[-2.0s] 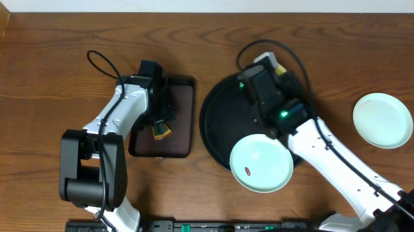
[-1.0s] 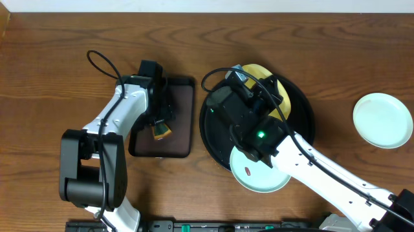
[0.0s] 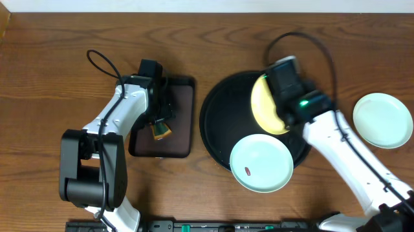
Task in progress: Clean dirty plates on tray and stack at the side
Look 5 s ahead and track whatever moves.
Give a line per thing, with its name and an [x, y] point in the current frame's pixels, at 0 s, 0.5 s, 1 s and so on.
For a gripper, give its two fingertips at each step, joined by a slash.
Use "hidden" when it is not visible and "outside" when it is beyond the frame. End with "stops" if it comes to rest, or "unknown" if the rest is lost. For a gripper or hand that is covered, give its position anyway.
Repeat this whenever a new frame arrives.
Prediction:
yellow plate: [274, 104] [313, 110] [351, 115] [382, 120] stops
pale green plate: [261, 163] [261, 163] [261, 163] [261, 163] [261, 163] [260, 159] [254, 140] [258, 130] stops
robot's left gripper: [147, 117]/[169, 111] [147, 117]/[169, 111] [147, 117]/[169, 111] [147, 117]/[169, 111] [147, 117]/[169, 111] [147, 117]/[169, 111] [147, 117]/[169, 111] [147, 120]/[168, 113] [159, 111]/[160, 110] [159, 117]/[169, 114] [168, 127]/[169, 127]
robot's right gripper: [301, 90]/[301, 90] [339, 92]/[339, 92] [411, 129]/[411, 129] [407, 128]/[413, 148] [302, 109]/[320, 115] [281, 150]/[293, 150] [283, 137]/[283, 137] [286, 130]/[286, 130] stops

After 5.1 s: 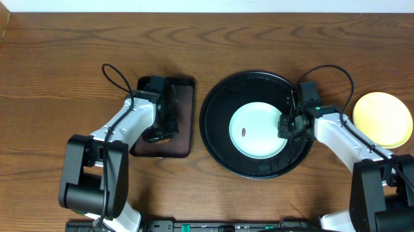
green and yellow sponge: [160, 130] [162, 130] [164, 132] [176, 118] [238, 122] [248, 132] [251, 127] [254, 111] [217, 101] [175, 100] [204, 108]
robot's left gripper: [167, 130]/[168, 130] [158, 116]/[166, 114] [165, 121]/[166, 121] [174, 104]/[175, 104] [245, 115]/[247, 115] [257, 129]/[258, 129] [243, 121]/[244, 121] [233, 113]/[234, 113] [217, 95]/[218, 95] [167, 96]/[169, 95] [245, 106]/[246, 107]

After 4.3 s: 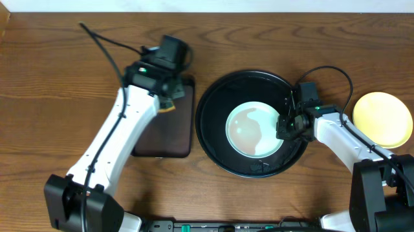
green and yellow sponge: [166, 97] [194, 105] [223, 113] [252, 121] [232, 112] [213, 103] [243, 122] [243, 130] [235, 118] [180, 104] [161, 123]
robot's left gripper: [167, 86]/[168, 85] [222, 98]/[223, 99] [246, 118]/[247, 119] [236, 112]/[237, 113] [229, 95]/[230, 95] [170, 91]/[172, 91] [247, 116]/[248, 117] [243, 122]/[244, 122] [231, 108]/[232, 109] [177, 87]/[178, 86] [157, 116]/[162, 115]

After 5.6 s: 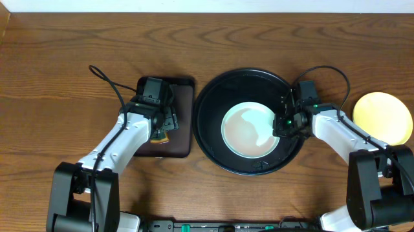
pale green plate: [251, 130] [261, 112] [262, 108] [266, 114] [272, 113] [272, 109] [270, 109] [268, 107] [262, 104] [264, 104] [276, 92]
robot's right gripper: [277, 130]/[277, 130] [291, 103]/[291, 103] [289, 94]/[289, 94] [273, 98]/[273, 98] [271, 99]/[271, 99] [265, 95]/[265, 95] [264, 96]/[264, 96] [265, 96]/[265, 96] [262, 92]/[262, 92] [274, 93]/[274, 93] [300, 87]/[300, 87]

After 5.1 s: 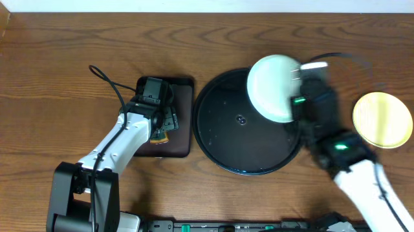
pale green plate: [279, 88] [377, 95] [384, 120] stops
robot's left gripper: [149, 118]/[172, 115] [149, 118]/[172, 115] [149, 118]/[172, 115] [149, 118]/[172, 115] [149, 118]/[172, 115] [149, 118]/[172, 115] [149, 118]/[172, 115] [149, 118]/[172, 115] [152, 117]/[177, 115] [105, 137]/[132, 129] [110, 138]/[136, 133]
robot's right gripper: [312, 85]/[312, 85] [409, 119]/[409, 119] [413, 135]/outside [355, 84]/[366, 94] [282, 119]/[310, 106] [299, 135]/[337, 124] [290, 136]/[323, 127] [288, 138]/[321, 129] stops

